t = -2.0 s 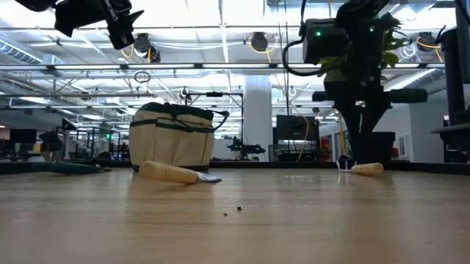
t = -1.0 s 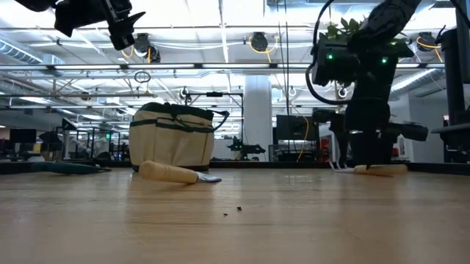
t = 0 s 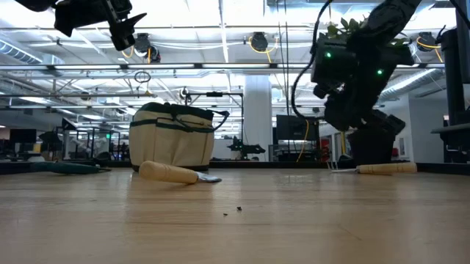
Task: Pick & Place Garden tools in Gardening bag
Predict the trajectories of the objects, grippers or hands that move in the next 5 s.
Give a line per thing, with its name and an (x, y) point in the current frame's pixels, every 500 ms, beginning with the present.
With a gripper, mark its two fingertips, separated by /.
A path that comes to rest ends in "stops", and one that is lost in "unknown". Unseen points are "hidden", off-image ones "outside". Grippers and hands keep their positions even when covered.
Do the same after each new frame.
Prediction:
wooden-handled hand fork: (377, 169) (377, 169) (377, 169) (377, 169) (377, 169) (376, 169) (351, 150) (294, 94) (242, 24) (238, 15) (234, 6)
robot's left gripper: (145, 14)/outside (145, 14)/outside (145, 14)/outside (145, 14)/outside (145, 14)/outside (145, 14)/outside (150, 15)/outside (159, 7)/outside (167, 2)/outside (175, 8)/outside (197, 18)/outside
robot's right gripper: (352, 131)/(338, 122) (384, 137)/(377, 130) (395, 138)/(393, 134) (395, 141)/(396, 138) (409, 164)/(411, 158) (405, 171)/(409, 168) (388, 165)/(390, 164) (305, 96)/(306, 96) (258, 47)/(259, 45) (245, 17)/(246, 14) (238, 2)/outside

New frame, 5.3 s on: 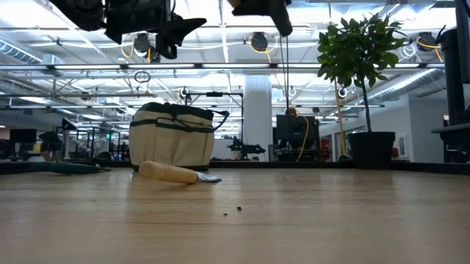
wooden-handled hand fork: (231, 1) (217, 2) (210, 1) (208, 1) (205, 1) (202, 7) (196, 20) (179, 53) (167, 79) (164, 89) (165, 92)
robot's left gripper: (205, 20)/outside (212, 25)/outside (220, 25)/outside (221, 13)/(221, 6) (220, 12)/(220, 4) (219, 15)/(218, 7) (215, 27)/(214, 19) (194, 50)/(194, 44) (173, 81)/(175, 78) (174, 83)/(176, 81) (174, 84)/(176, 83)
robot's right gripper: (232, 14)/(231, 10) (222, 16)/(222, 11) (222, 20)/(221, 15) (220, 21)/(219, 16) (220, 21)/(219, 16) (223, 23)/(222, 14) (241, 33)/(241, 24) (251, 36)/(253, 28) (251, 36)/(253, 29) stops

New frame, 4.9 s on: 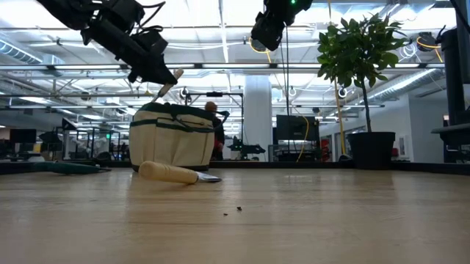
wooden-handled hand fork: (164, 89) (167, 100) hidden hidden hidden hidden hidden hidden hidden hidden hidden
robot's left gripper: (174, 84)/(176, 82) (177, 95)/(179, 95) (175, 100)/(181, 98) (170, 75)/(176, 71) (133, 66)/(137, 56) (83, 66)/(87, 47) outside outside outside outside outside
robot's right gripper: (251, 38)/(255, 31) (251, 38)/(255, 31) (251, 38)/(255, 32) (251, 38)/(255, 32) (251, 38)/(255, 32) (251, 38)/(255, 32) (251, 38)/(255, 32) (254, 51)/(257, 46) (262, 64)/(263, 64) stops

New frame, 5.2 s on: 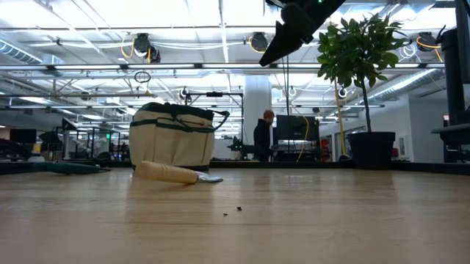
wooden-handled three-prong rake: hidden hidden hidden hidden (140, 1) (194, 2) (213, 4) (214, 7) (216, 6) (222, 11) (224, 15)
robot's right gripper: (262, 64)/(262, 64) (262, 64)/(262, 64) (257, 60)/(258, 60) outside outside outside outside (216, 2)/outside (211, 4)/outside (199, 16)/(199, 12) (201, 23)/(201, 21)

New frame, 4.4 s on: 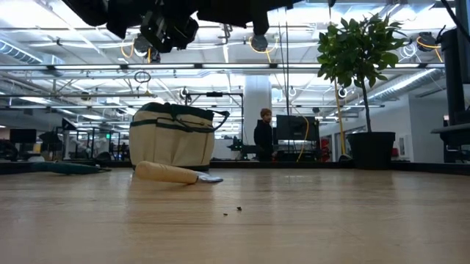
wooden-handled three-prong rake: (222, 10) (224, 14) (226, 18) (227, 22) (227, 25) (228, 28) (226, 21) (225, 14) (224, 7) stops
robot's left gripper: outside outside (218, 3)/outside (217, 16)/outside (217, 27)/(216, 9) (211, 11)/outside (203, 3)/outside outside outside outside outside
robot's right gripper: (200, 16)/(199, 11) (201, 22)/(201, 20) (204, 27)/(204, 25) (205, 31)/(206, 30) (207, 37)/(208, 37) (206, 37)/(206, 39) (195, 3)/(196, 7) outside outside outside/(198, 2) (198, 2)/(199, 7)

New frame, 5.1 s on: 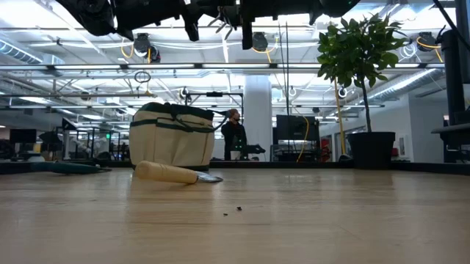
wooden-handled three-prong rake: (222, 9) (222, 9) (220, 22) (209, 42) (183, 65) (166, 79) (166, 88) (166, 100) (163, 111) hidden hidden
robot's left gripper: outside outside outside (210, 23)/(209, 18) (188, 55)/(189, 53) (168, 66)/(169, 64) (177, 71)/(179, 69) (169, 91)/(171, 89) (169, 99)/(170, 97) (166, 96)/(172, 90) (142, 78)/(145, 66)
robot's right gripper: (198, 5)/(199, 9) (198, 6)/(199, 10) (198, 8)/(200, 15) (203, 33)/(210, 47) (206, 35)/(214, 51) (207, 40)/(216, 56) stops

